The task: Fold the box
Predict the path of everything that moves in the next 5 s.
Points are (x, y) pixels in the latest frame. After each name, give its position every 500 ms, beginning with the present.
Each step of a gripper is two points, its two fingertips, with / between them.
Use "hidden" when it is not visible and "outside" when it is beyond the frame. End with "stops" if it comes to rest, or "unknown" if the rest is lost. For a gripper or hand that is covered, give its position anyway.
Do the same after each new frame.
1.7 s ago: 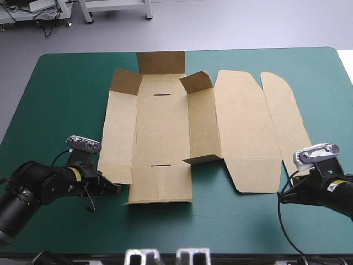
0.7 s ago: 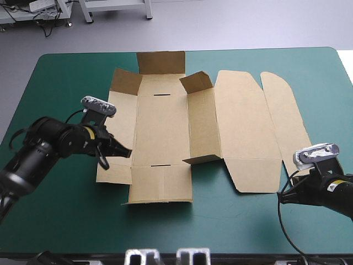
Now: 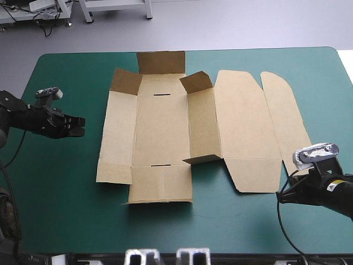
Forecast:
brown cardboard box: (201, 131) (201, 131) (201, 131) (201, 131) (202, 130) (204, 130) (210, 126) (216, 123) (200, 162) (199, 167) (200, 169)
left gripper: (84, 121)/(84, 132) (96, 131)/(93, 140) (107, 141)/(102, 148) (112, 143)/(109, 148) (117, 144)/(115, 147) (122, 139)/(121, 141) (131, 114)/(129, 117) (139, 90)/(138, 93) (162, 87)/(162, 90) (168, 90)/(168, 93) (172, 94)/(172, 97)
right gripper: (296, 179)/(298, 178) (296, 179)/(298, 178) (295, 179)/(297, 178) (295, 179)/(297, 178) (295, 179)/(297, 178) (295, 178)/(297, 176) (294, 171)/(296, 170) (292, 164)/(295, 162) (296, 126)/(297, 123) (283, 72)/(284, 70) (275, 62)/(277, 61)

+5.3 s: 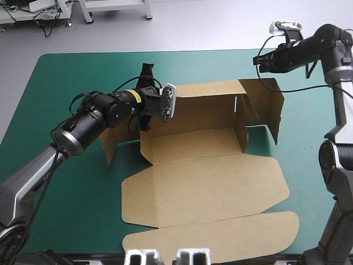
brown cardboard box: (199, 168) (197, 168) (195, 169) (193, 171) (192, 171) (192, 170) (193, 170) (196, 170) (199, 170) (202, 171) (207, 170)
left gripper: (172, 93)/(172, 96) (172, 94)/(172, 97) (171, 94)/(171, 97) (170, 95)/(170, 98) (170, 95)/(170, 98) (171, 95)/(171, 97) (172, 94)/(172, 97) (174, 96)/(174, 101) (176, 98)/(176, 105) (178, 91)/(178, 108) (180, 82)/(182, 89)
right gripper: (261, 70)/(263, 68) (257, 78)/(259, 77) (258, 87)/(260, 86) (251, 103)/(253, 100) (245, 129)/(244, 117) (238, 135)/(247, 121) (232, 140)/(249, 125) (236, 135)/(248, 125) (240, 129)/(247, 124) (242, 125)/(246, 122) (241, 120)/(245, 118)

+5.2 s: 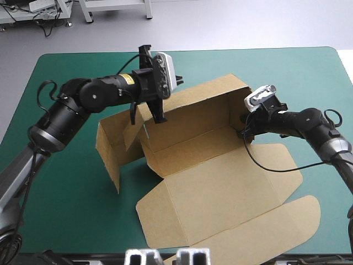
brown cardboard box: (208, 170) (214, 170) (221, 170) (219, 168) (218, 167) (217, 167) (220, 163) (223, 152) (226, 135) (229, 136) (231, 137)
left gripper: (181, 78)/(183, 82) (91, 69)/(93, 70) (76, 103)/(78, 104) (80, 106)/(82, 108) (82, 105)/(85, 106) (81, 102)/(84, 104) (79, 105)/(82, 106) (96, 101)/(98, 103) (134, 90)/(134, 92) (151, 86)/(151, 89) (168, 83)/(168, 86)
right gripper: (240, 119)/(244, 116) (251, 116)/(255, 115) (258, 125)/(263, 123) (252, 121)/(258, 118) (247, 104)/(264, 100) (242, 112)/(260, 110) (247, 109)/(257, 108) (255, 97)/(260, 96) (263, 81)/(267, 79) stops

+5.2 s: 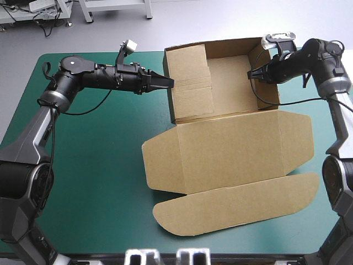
brown cardboard box: (232, 137) (227, 132) (214, 129) (204, 130) (207, 149) (203, 159) (201, 160) (200, 159) (200, 159) (203, 157) (217, 148)
left gripper: (174, 82)/(174, 85) (170, 81)/(167, 86) (166, 81)/(158, 87) (157, 83)/(152, 86) (159, 101)/(156, 102) (160, 110)/(157, 111) (161, 108)/(154, 107) (161, 104)/(149, 102) (125, 108)/(118, 107) (96, 116)/(93, 115) (95, 140)/(92, 138)
right gripper: (261, 79)/(265, 78) (259, 77)/(263, 76) (249, 77)/(254, 76) (245, 81)/(249, 79) (245, 100)/(250, 99) (241, 112)/(246, 111) (235, 105)/(247, 103) (229, 94)/(250, 91) (229, 93)/(250, 90) (233, 93)/(252, 90) (251, 92)/(259, 91)

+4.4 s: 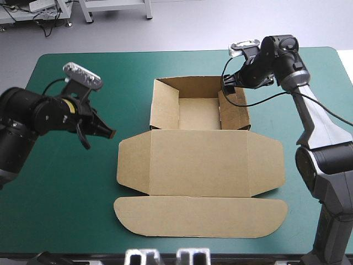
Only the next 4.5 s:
brown cardboard box: (200, 159) (214, 150) (250, 138) (295, 131) (306, 134) (308, 133) stops
left gripper: (96, 112)/(93, 110) (95, 135)/(93, 134) (94, 149)/(92, 147) (93, 148)/(91, 146) (93, 146)/(90, 145) (93, 146)/(90, 145) (95, 151)/(93, 150) (101, 161)/(98, 160) (106, 172)/(104, 170) (109, 177)/(106, 176)
right gripper: (229, 93)/(250, 90) (247, 92)/(257, 91) (296, 93)/(300, 93) (349, 95)/(352, 96) outside outside outside outside (279, 168)/(281, 166) (279, 168)/(281, 166)

